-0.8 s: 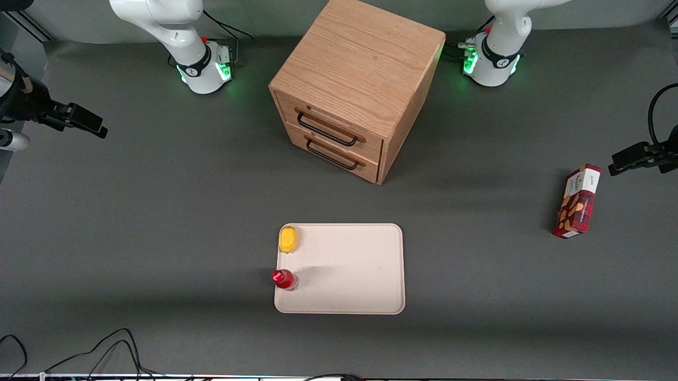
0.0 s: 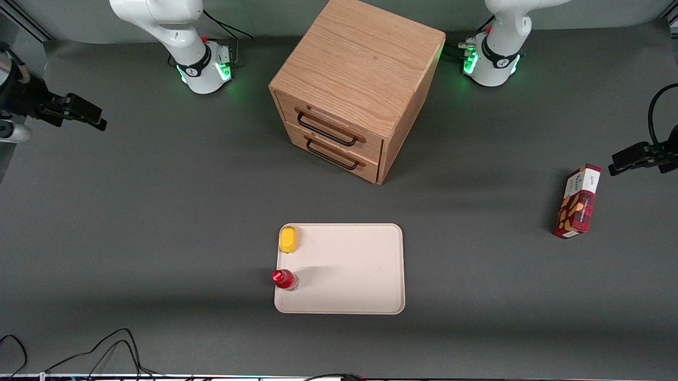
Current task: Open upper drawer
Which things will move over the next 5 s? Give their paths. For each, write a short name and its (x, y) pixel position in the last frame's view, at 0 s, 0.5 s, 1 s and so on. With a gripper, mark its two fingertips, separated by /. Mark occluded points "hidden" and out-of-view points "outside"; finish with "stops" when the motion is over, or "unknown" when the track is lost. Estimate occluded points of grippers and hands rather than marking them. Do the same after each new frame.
wooden upper drawer with black handle: (350, 86) (350, 86) (350, 86) (350, 86) (350, 86) (350, 86) (350, 86) (348, 89) (337, 109) (326, 128) (317, 143)
gripper: (64, 124)/(104, 127) (119, 116)/(157, 108) (188, 113)/(221, 91) (232, 135)/(256, 105) (277, 152)/(296, 122) (297, 157)/(314, 129) (307, 154)/(324, 127) (311, 160)/(328, 134) (295, 184)/(315, 160) (282, 200)/(303, 177) (275, 215)/(295, 192)

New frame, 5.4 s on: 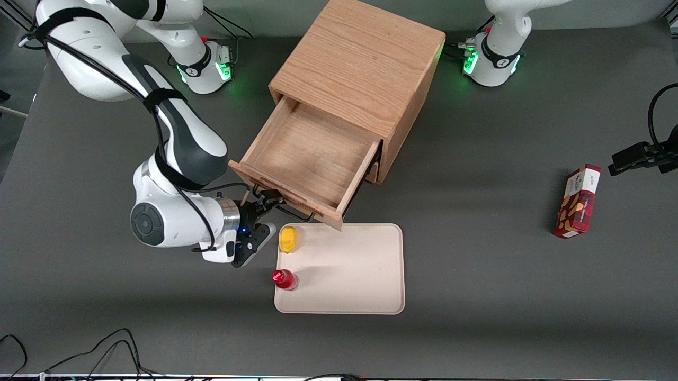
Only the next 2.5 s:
gripper: (264, 226)/(284, 203) (258, 236)/(277, 211) (248, 234)/(267, 208) (182, 176)/(217, 153) (68, 120)/(110, 114) (91, 102)/(128, 104)

